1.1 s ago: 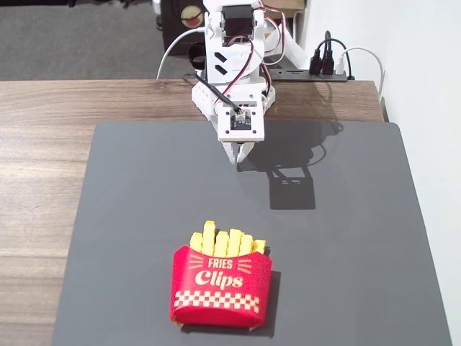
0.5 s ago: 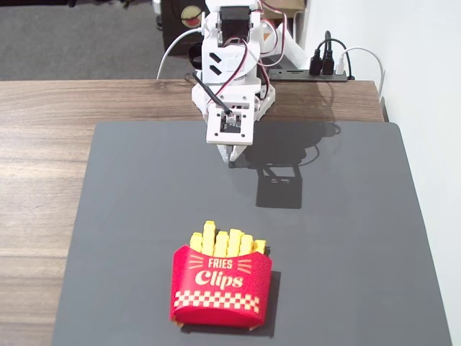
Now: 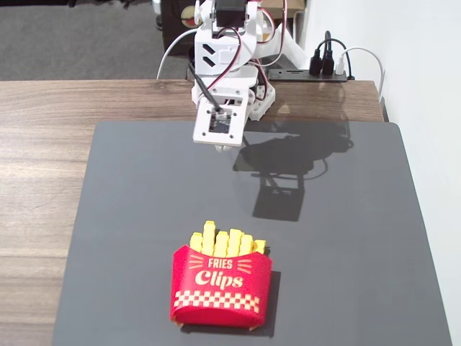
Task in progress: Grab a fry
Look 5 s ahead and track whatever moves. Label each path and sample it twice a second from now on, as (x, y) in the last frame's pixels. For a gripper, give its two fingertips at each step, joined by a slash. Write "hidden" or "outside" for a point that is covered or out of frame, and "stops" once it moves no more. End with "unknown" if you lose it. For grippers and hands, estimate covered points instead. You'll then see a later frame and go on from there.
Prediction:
yellow toy fry: (207, 257) (207, 257) (207, 257) (207, 257) (207, 257) (206, 257) (207, 257) (209, 247) (213, 223) (212, 193) (215, 164)
gripper: (222, 150)/(222, 150) (207, 176)/(219, 178) (199, 202)/(224, 206) (190, 222)/(216, 226) (199, 233)/(224, 236) (201, 238)/(210, 239) (204, 240)/(210, 240) (207, 228)/(213, 229) (213, 193)/(218, 194) (210, 164)/(216, 165) (211, 133)/(217, 134)

